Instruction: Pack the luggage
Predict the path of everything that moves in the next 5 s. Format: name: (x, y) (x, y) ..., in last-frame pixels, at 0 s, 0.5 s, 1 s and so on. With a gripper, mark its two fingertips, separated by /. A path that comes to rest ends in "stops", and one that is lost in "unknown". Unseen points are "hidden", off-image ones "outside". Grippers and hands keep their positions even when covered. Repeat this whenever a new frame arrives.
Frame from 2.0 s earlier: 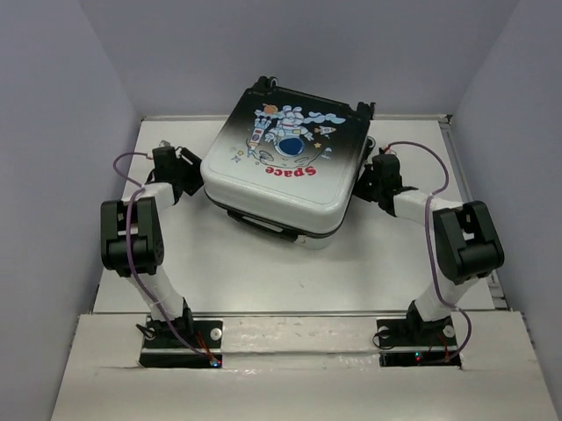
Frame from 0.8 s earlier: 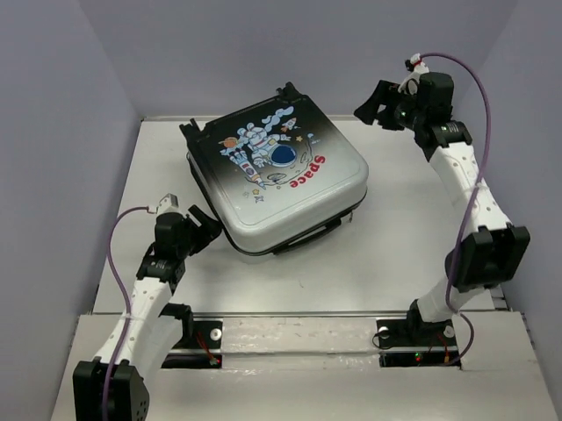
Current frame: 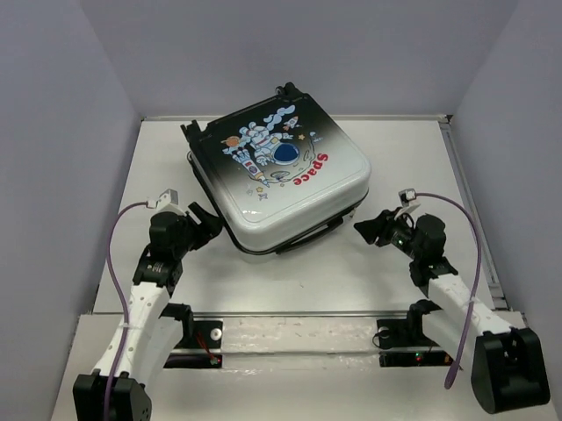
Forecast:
black and white space-print suitcase: (278, 171) (278, 171) (278, 170) (281, 169) (295, 163) (303, 162) (300, 174) (299, 175) (294, 180) (258, 188) (252, 176)
robot's left gripper: (207, 229)/(223, 219) (208, 229)/(224, 220) (213, 226)/(227, 218) (230, 227)/(236, 224) (251, 228)/(259, 224) (197, 146)/(219, 134) (215, 130)/(232, 115) (228, 121)/(241, 107) (209, 130)/(216, 120) (144, 188)/(147, 175) (147, 191)/(152, 176)
robot's right gripper: (353, 224)/(360, 222) (348, 215)/(355, 212) (347, 209)/(348, 208) (325, 224)/(325, 224) (272, 253)/(272, 253) (267, 249)/(267, 249) (259, 263)/(259, 263) (259, 264)/(259, 264) (263, 269)/(263, 269) (286, 276)/(286, 276) (307, 245)/(307, 245)

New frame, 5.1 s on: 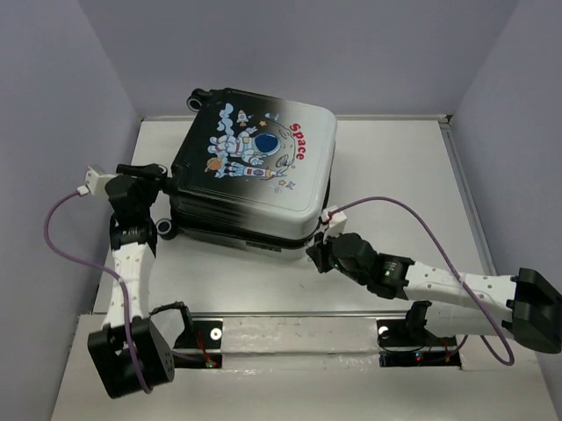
black and white space-print suitcase: (253, 172) (254, 177) (261, 171) (281, 153) (281, 153) (280, 152) (278, 149) (278, 147) stops
robot's left gripper: (151, 181)/(156, 166) (160, 178)/(166, 165) (183, 186)/(190, 177) (261, 225)/(261, 225) (287, 236)/(287, 236) (298, 225)/(299, 224) (307, 208)/(308, 208) (327, 190)/(327, 190) (193, 170)/(211, 159) (191, 180)/(204, 164) (195, 170)/(206, 154)
robot's right gripper: (304, 251)/(304, 251) (272, 275)/(272, 275) (292, 244)/(292, 244) (318, 254)/(318, 254) (332, 225)/(343, 222) (325, 214)/(331, 211) (329, 215)/(329, 215) (292, 234)/(292, 234) (312, 226)/(325, 222) (332, 211)/(350, 206) (327, 207)/(335, 204)

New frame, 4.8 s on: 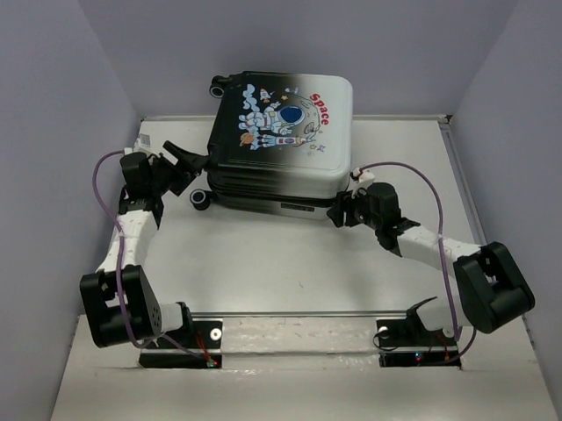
black and white space-print suitcase: (278, 145) (278, 144) (280, 147) (280, 148) (269, 151) (269, 164) (270, 168) (280, 161) (264, 166) stops
robot's left gripper: (194, 174)/(206, 158) (197, 166)/(205, 151) (197, 158)/(201, 146) (195, 164)/(199, 153) (224, 187)/(224, 187) (183, 157)/(201, 146) (184, 163)/(197, 152) (200, 172)/(207, 168) (232, 226)/(239, 223) (243, 216)/(264, 213) (253, 243)/(271, 246)
robot's right gripper: (327, 211)/(340, 206) (329, 206)/(329, 206) (316, 221)/(316, 221) (273, 212)/(274, 212) (226, 217)/(227, 216) (254, 262)/(269, 251) (341, 223)/(341, 223) (350, 173)/(354, 173) (333, 119)/(353, 121) (314, 104)/(329, 103) (332, 222)/(339, 219)

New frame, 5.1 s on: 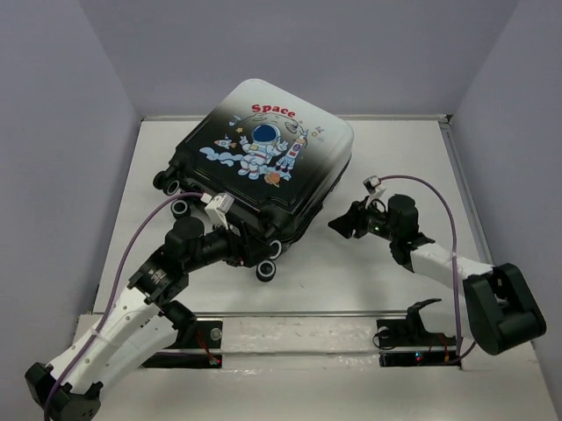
black and white space-print suitcase: (262, 167) (262, 167) (262, 167) (262, 167) (261, 166) (259, 166) (258, 166) (256, 165) (256, 165) (260, 161) (269, 153)
robot's left gripper: (258, 246)/(275, 250) (265, 248)/(282, 252) (269, 248)/(279, 250) (269, 247)/(280, 249) (269, 246)/(279, 247) (261, 244)/(273, 245) (260, 243)/(271, 244) (260, 243)/(271, 244) (260, 243)/(271, 244) (275, 240)/(287, 239) (307, 223)/(320, 220)
robot's right gripper: (327, 223)/(334, 219) (317, 210)/(324, 204) (313, 207)/(316, 204) (317, 209)/(317, 209) (319, 214)/(324, 210) (316, 209)/(323, 205) (315, 208)/(324, 200) (314, 199)/(316, 197) (314, 202)/(314, 202) (286, 241)/(286, 241) (266, 271)/(266, 271)

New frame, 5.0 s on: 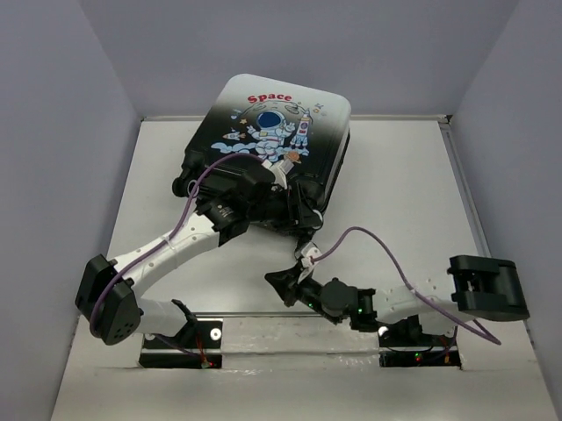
black and white space-print suitcase: (269, 153) (274, 152) (276, 153) (276, 153) (276, 153) (278, 155) (281, 159) (272, 159) (267, 159) stops
robot's left gripper: (307, 223)/(320, 220) (318, 218)/(337, 217) (182, 179)/(213, 173) (183, 198)/(213, 194) (183, 192)/(209, 188) (191, 192)/(211, 190) (217, 214)/(234, 213) (227, 227)/(242, 222) (240, 228)/(252, 222) stops
robot's right gripper: (266, 271)/(266, 271) (289, 273)/(290, 273) (304, 270)/(319, 264) (298, 278)/(316, 270) (297, 281)/(316, 272) (334, 245)/(334, 245) (356, 187)/(365, 189) (342, 155)/(360, 156) (350, 216)/(353, 215) (339, 209)/(349, 206) (333, 194)/(342, 191)

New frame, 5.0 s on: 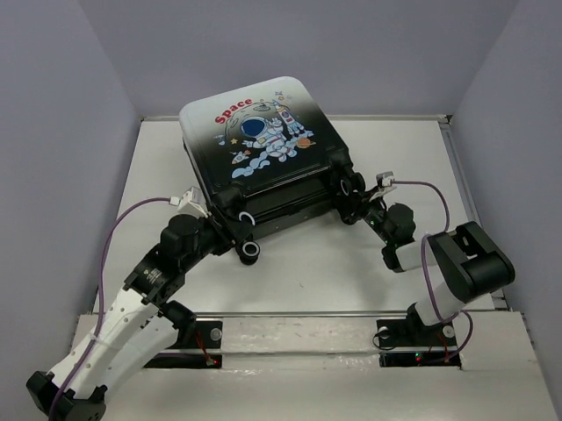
black and white space-print suitcase: (264, 160) (263, 160) (262, 160) (263, 160) (269, 158) (267, 161) (266, 164) (267, 164) (269, 161) (274, 154) (279, 149)
robot's left gripper: (241, 231)/(252, 225) (241, 232)/(252, 226) (239, 233)/(251, 226) (239, 233)/(251, 227) (254, 229)/(265, 223) (243, 231)/(255, 226) (241, 237)/(253, 231) (241, 237)/(253, 232) (257, 234)/(267, 228) (261, 229)/(272, 221) (272, 203)/(281, 195)
robot's right gripper: (333, 195)/(342, 192) (331, 202)/(338, 200) (331, 199)/(335, 198) (322, 206)/(322, 206) (262, 255)/(262, 255) (328, 202)/(339, 201) (334, 205)/(345, 204) (333, 203)/(333, 203) (264, 235)/(264, 235) (237, 237)/(238, 237) (237, 216)/(237, 216)

